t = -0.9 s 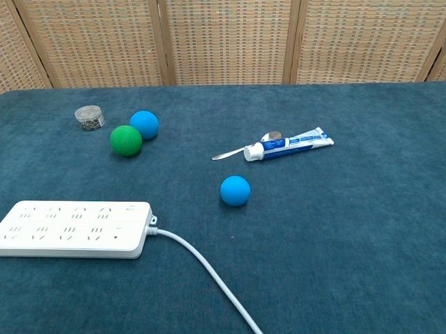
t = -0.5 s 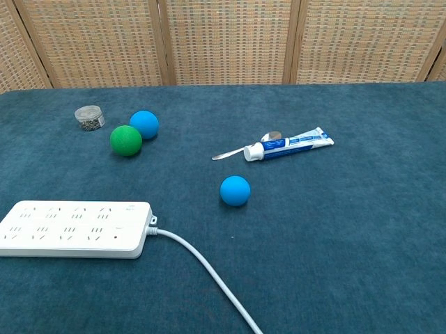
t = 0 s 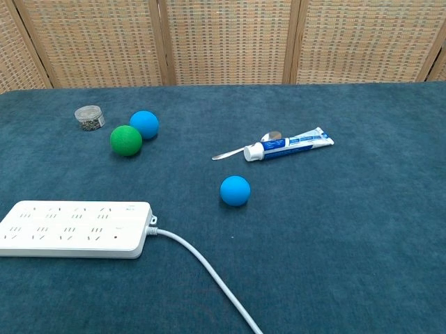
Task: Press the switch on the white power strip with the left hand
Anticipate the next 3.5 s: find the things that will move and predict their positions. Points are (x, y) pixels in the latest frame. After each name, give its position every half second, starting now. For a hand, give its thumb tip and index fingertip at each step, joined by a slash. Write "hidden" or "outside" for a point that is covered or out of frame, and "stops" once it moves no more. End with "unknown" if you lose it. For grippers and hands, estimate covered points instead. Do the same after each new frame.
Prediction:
silver and black robot hand: outside (21, 207)/(75, 198) (77, 217)/(119, 212) (82, 229)/(123, 225) (82, 230)/(123, 225) (61, 182)/(108, 179) outside outside

